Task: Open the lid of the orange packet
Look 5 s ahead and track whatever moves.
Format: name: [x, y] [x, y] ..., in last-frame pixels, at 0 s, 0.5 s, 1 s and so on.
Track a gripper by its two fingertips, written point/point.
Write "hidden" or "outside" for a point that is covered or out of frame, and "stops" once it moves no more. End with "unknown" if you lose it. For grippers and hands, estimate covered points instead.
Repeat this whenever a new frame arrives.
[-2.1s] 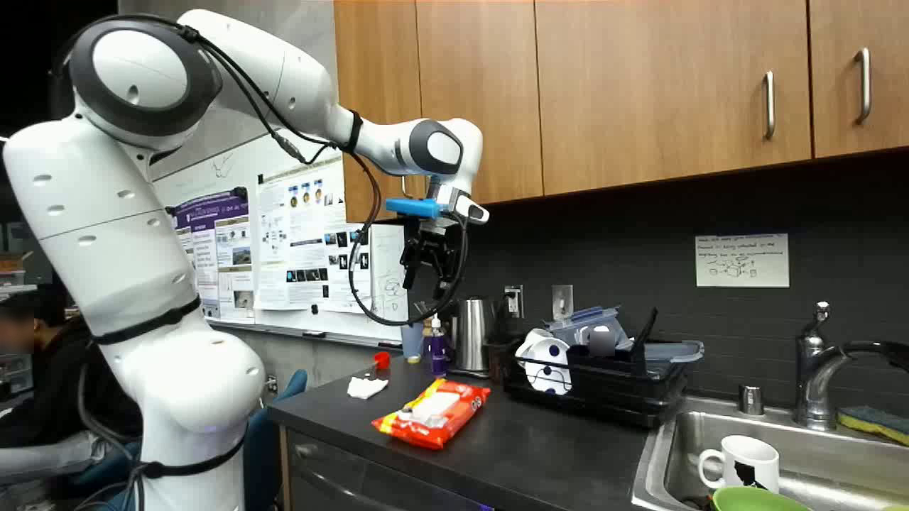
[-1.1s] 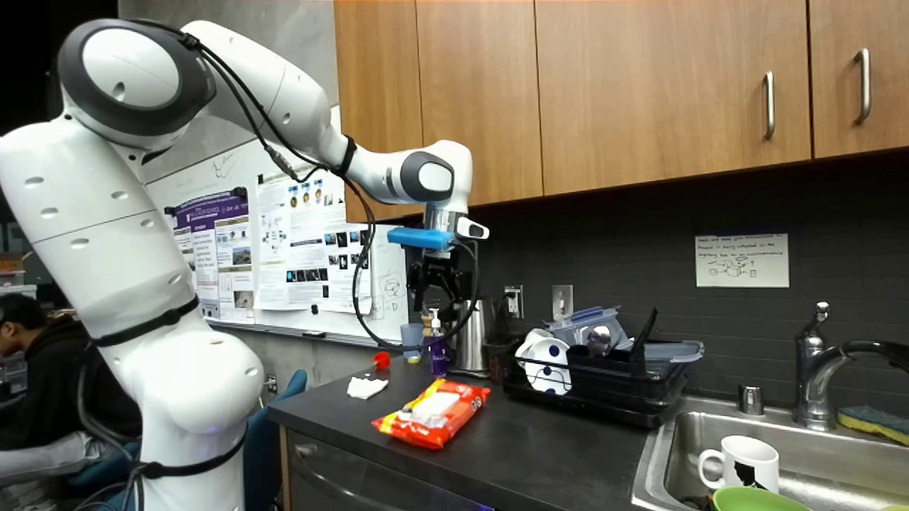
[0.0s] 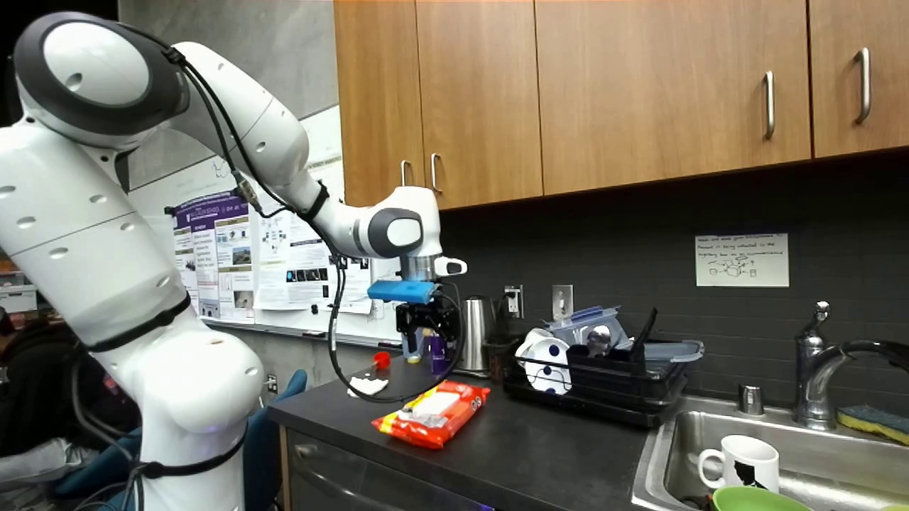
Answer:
gripper: [448, 358]/[415, 353] [442, 370]/[408, 369] [446, 377]/[413, 381] [449, 385]/[417, 392] [449, 389]/[417, 397] [451, 392]/[420, 401] [456, 391]/[425, 400] [463, 392]/[433, 402] [461, 395]/[440, 402] [455, 398]/[447, 401] [454, 397]/[448, 399]

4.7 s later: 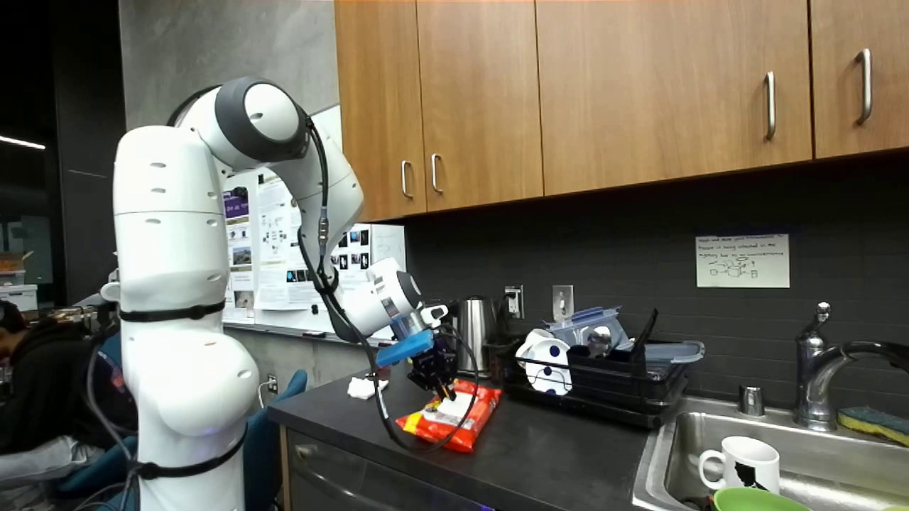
gripper: [455, 398]/[448, 400] [454, 397]/[448, 399] [450, 399]/[445, 401] [448, 400]/[442, 400] [449, 399]/[443, 400] [450, 399]/[444, 401] [447, 402]/[441, 403] [442, 402]/[441, 402] [446, 401]/[432, 405] [450, 392]/[420, 402] [449, 392]/[426, 399]

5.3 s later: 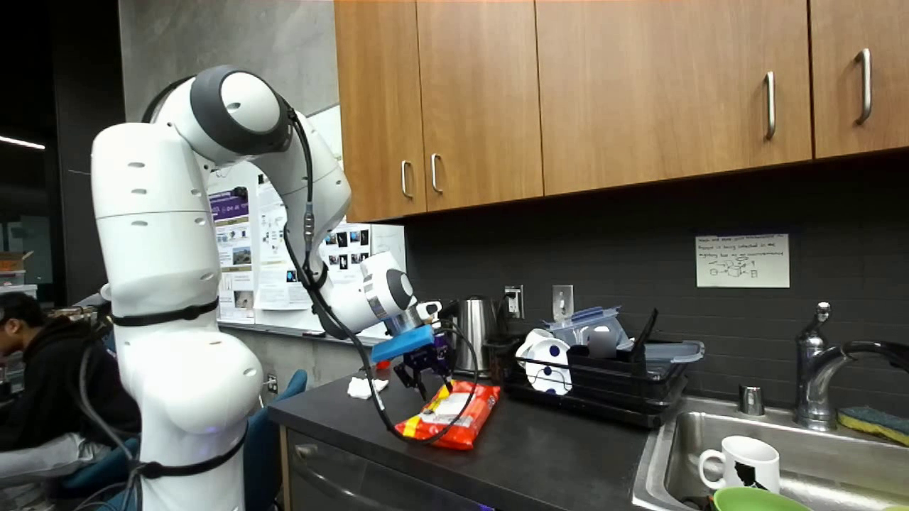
gripper: [451, 390]/[429, 398] [456, 391]/[437, 398] [457, 396]/[440, 402] [452, 400]/[447, 402] stops

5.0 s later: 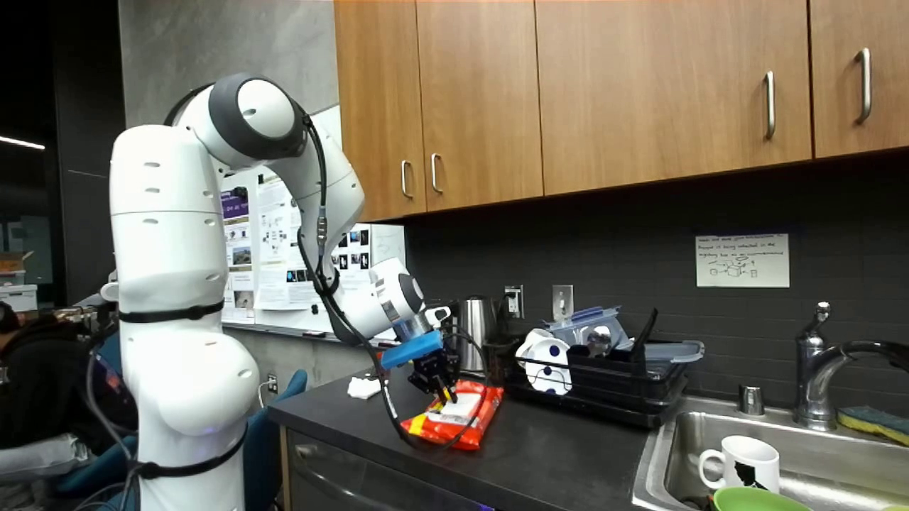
gripper: [456, 400]/[448, 403] [454, 400]/[450, 401] [454, 400]/[450, 401] [454, 399]/[450, 400] [455, 396]/[451, 397] [456, 389]/[452, 389] [457, 381]/[454, 381] [458, 384]/[443, 386] [460, 382]/[428, 385] [457, 390]/[429, 393] [454, 396]/[434, 398]

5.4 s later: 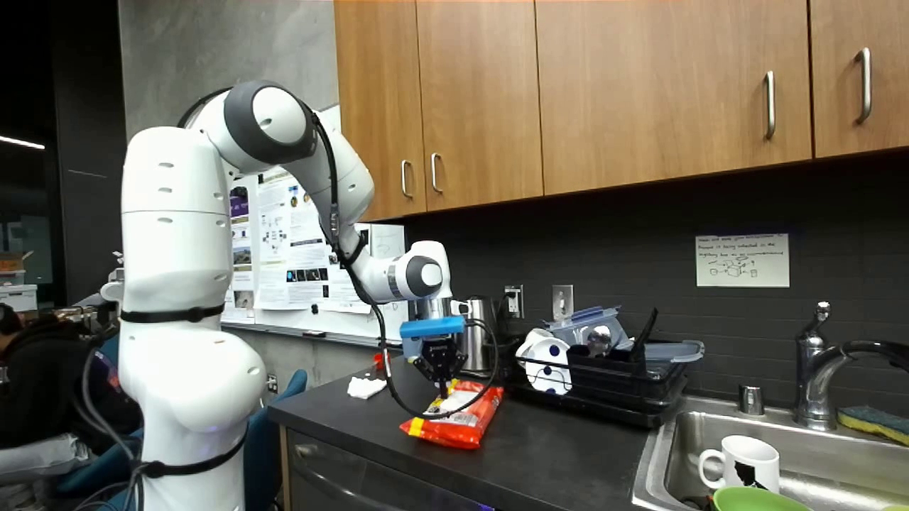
gripper: [447, 398]/[445, 398] [450, 398]/[441, 398] [447, 402]/[442, 402] [454, 399]/[438, 401] [467, 397]/[435, 402] [468, 397]/[439, 402] [469, 395]/[444, 399] [474, 392]/[452, 397] [475, 394]/[454, 398] stops

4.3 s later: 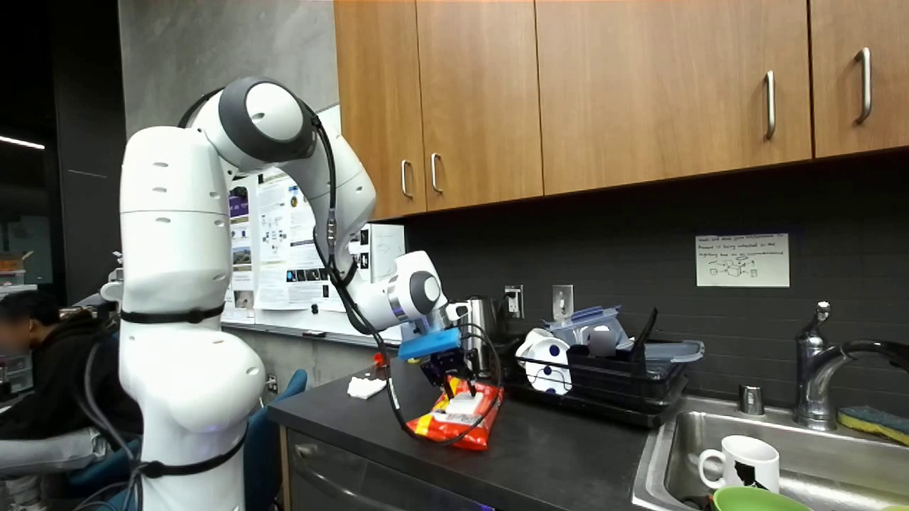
gripper: [475, 394]/[454, 398] [473, 398]/[452, 403] [466, 401]/[459, 402] [463, 396]/[461, 397] [464, 393]/[462, 394] [471, 387]/[469, 388] [480, 378]/[479, 378] [492, 371]/[490, 372] [508, 372]/[507, 373] [512, 387]/[511, 387] [509, 387]/[506, 388]

